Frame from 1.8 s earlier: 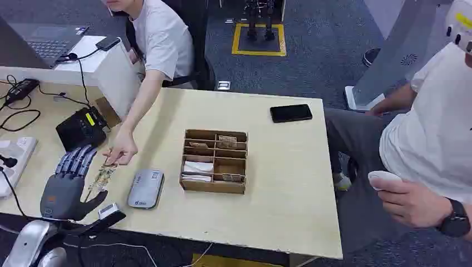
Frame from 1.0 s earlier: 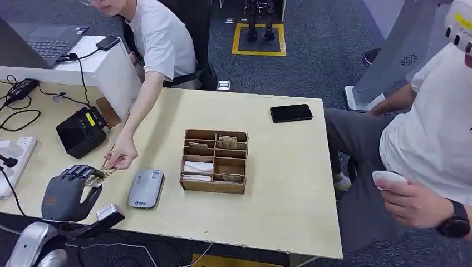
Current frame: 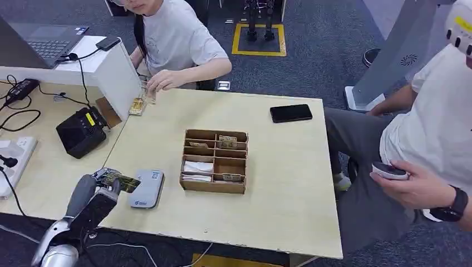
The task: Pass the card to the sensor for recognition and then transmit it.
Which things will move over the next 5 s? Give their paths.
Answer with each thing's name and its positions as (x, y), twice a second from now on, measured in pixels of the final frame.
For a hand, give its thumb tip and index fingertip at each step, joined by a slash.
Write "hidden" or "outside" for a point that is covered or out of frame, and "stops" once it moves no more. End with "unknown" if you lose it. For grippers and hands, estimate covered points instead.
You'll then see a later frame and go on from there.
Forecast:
green and gold card: (122, 182) (125, 177) (126, 176) (130, 181) (131, 183) (135, 187) (139, 191) (128, 184) (90, 153) (72, 137) (78, 125)
brown and gold card: (150, 94) (189, 167) (195, 176) stops
white VR controller: (393, 176) (371, 183) (366, 186) (360, 195) (358, 199) (364, 200) (371, 201) (382, 199) (387, 180) (366, 165) (358, 159)
robot hand: (117, 181)/(117, 173) (120, 181)/(118, 170) (124, 178)/(118, 167) (128, 182)/(123, 173) (129, 184)/(125, 175) (132, 189)/(128, 180) (135, 193)/(131, 184) (125, 186)/(120, 179) (85, 156)/(78, 152) (67, 140)/(63, 133) (73, 128)/(71, 121)
assistant's right hand in image: (153, 87)/(147, 90) (190, 157)/(189, 164) (193, 174)/(195, 184) (183, 162)/(191, 166) (78, 21)/(71, 16) (68, 25)/(59, 20) (57, 28)/(48, 24) (51, 28)/(41, 25) (72, 19)/(65, 13) (98, 63)/(96, 68) (95, 107)/(99, 116)
operator's right hand in image: (392, 162)/(371, 175) (369, 171)/(353, 186) (361, 174)/(346, 190) (355, 183)/(341, 198) (353, 189)/(339, 203) (362, 190)/(344, 202) (371, 191)/(349, 201) (384, 187)/(361, 196) (391, 169)/(370, 174) (372, 157)/(352, 158) (364, 152)/(344, 151)

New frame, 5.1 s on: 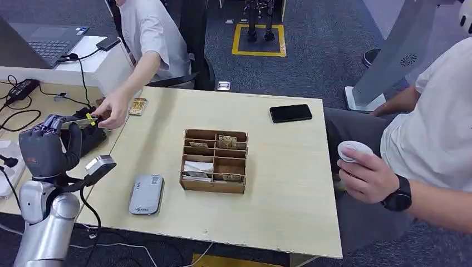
green and gold card: (80, 122) (106, 104) (132, 86) (140, 100) (139, 108) stops
white VR controller: (357, 159) (386, 141) (415, 124) (416, 119) (400, 121) (390, 121) (381, 120) (373, 119) (368, 119) (363, 119) (358, 118)
robot hand: (74, 125)/(73, 118) (96, 135)/(79, 112) (117, 144)/(86, 105) (151, 173)/(141, 128) (171, 195)/(180, 151) (179, 201)/(191, 158) (185, 203)/(196, 161) (191, 205)/(201, 163) (194, 201)/(202, 159) (196, 197)/(202, 153) (198, 193)/(202, 148)
assistant's right hand in image: (93, 114)/(99, 125) (117, 98)/(120, 106) (141, 82)/(141, 87) (142, 91)/(145, 95) (131, 36)/(127, 34) (110, 23)/(103, 20) (88, 25)/(79, 23) (65, 28)/(54, 26) (77, 29)/(67, 26) (97, 30)/(88, 25) (120, 36)/(114, 32)
operator's right hand in image: (364, 151)/(343, 150) (389, 133)/(369, 132) (415, 116)/(396, 114) (416, 113)/(398, 114) (402, 115)/(385, 117) (392, 114)/(375, 117) (384, 114)/(367, 116) (376, 113)/(358, 116) (371, 113)/(352, 116) (367, 113)/(347, 117) (362, 113)/(341, 116)

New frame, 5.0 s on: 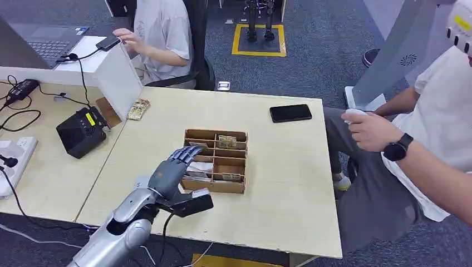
white VR controller: (358, 118) (358, 121) (359, 123) (361, 123) (364, 124) (366, 124) (367, 125) stops
robot hand: (198, 193)/(202, 148) (198, 186)/(197, 142) (198, 183)/(195, 138) (198, 185)/(195, 141) (197, 187)/(195, 143) (194, 188)/(195, 145) (192, 190)/(193, 148) (191, 190)/(193, 148) (191, 190)/(193, 147) (192, 191)/(194, 148) (192, 193)/(196, 151)
assistant's right hand in image: (120, 36)/(114, 32) (123, 50)/(119, 50) (125, 58)/(122, 61) (122, 36)/(118, 43) (119, 22)/(116, 30) (119, 24)/(116, 32) (119, 26)/(117, 35) (122, 29)/(118, 37) (126, 33)/(120, 40) stops
operator's right hand in image: (362, 113)/(341, 116) (363, 116)/(342, 119) (364, 118)/(344, 121) (365, 119)/(345, 122) (367, 119)/(348, 122) (369, 120)/(350, 122) (371, 120)/(351, 123) (372, 117)/(353, 120) (374, 116)/(355, 118) (375, 118)/(356, 119) (373, 119)/(354, 122)

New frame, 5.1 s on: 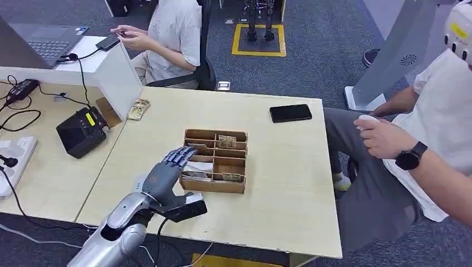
brown and gold card: (195, 176) (195, 176) (195, 176) (195, 176) (195, 176) (195, 176) (195, 176) (195, 179) (192, 181) (173, 162) (131, 115)
white VR controller: (369, 124) (363, 127) (362, 128) (361, 128) (360, 130) (358, 132) (358, 133) (358, 133) (375, 123) (422, 102) (389, 130)
robot hand: (192, 194)/(196, 151) (191, 193)/(195, 151) (190, 193)/(194, 150) (190, 194)/(194, 151) (191, 194)/(195, 151) (192, 195)/(196, 152) (192, 196)/(197, 154) (191, 183)/(195, 176) (190, 183)/(194, 176) (167, 160)/(170, 152) (117, 110)/(121, 102)
assistant's right hand in image: (126, 32)/(119, 38) (126, 31)/(121, 41) (125, 35)/(124, 45) (129, 30)/(117, 37) (124, 21)/(115, 31) (123, 20)/(116, 30) (122, 23)/(114, 33) (121, 24)/(114, 35) (120, 24)/(114, 35) (122, 28)/(115, 36) (124, 36)/(120, 39)
operator's right hand in image: (373, 119)/(354, 122) (368, 123)/(348, 126) (367, 124)/(347, 127) (365, 124)/(345, 127) (364, 125)/(344, 128) (363, 127)/(343, 131) (363, 128)/(344, 133) (364, 129)/(346, 133) (381, 117)/(361, 122) (427, 97)/(406, 101) (396, 122)/(369, 130)

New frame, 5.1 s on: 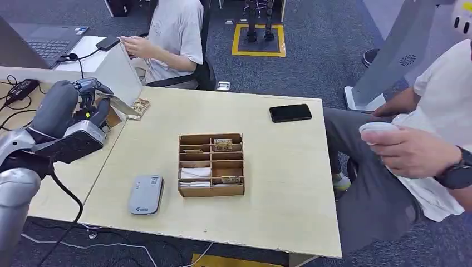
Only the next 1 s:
brown and gold card: (123, 106) (88, 100) (91, 106)
white VR controller: (383, 136) (343, 152) (347, 154)
robot hand: (107, 100)/(111, 92) (81, 98)/(80, 90) (83, 105)/(81, 97)
assistant's right hand in image: (124, 38)/(121, 39) (120, 73)/(133, 86) (101, 105)/(108, 111)
operator's right hand in image: (390, 128)/(361, 136) (349, 142)/(324, 156) (353, 144)/(327, 156)

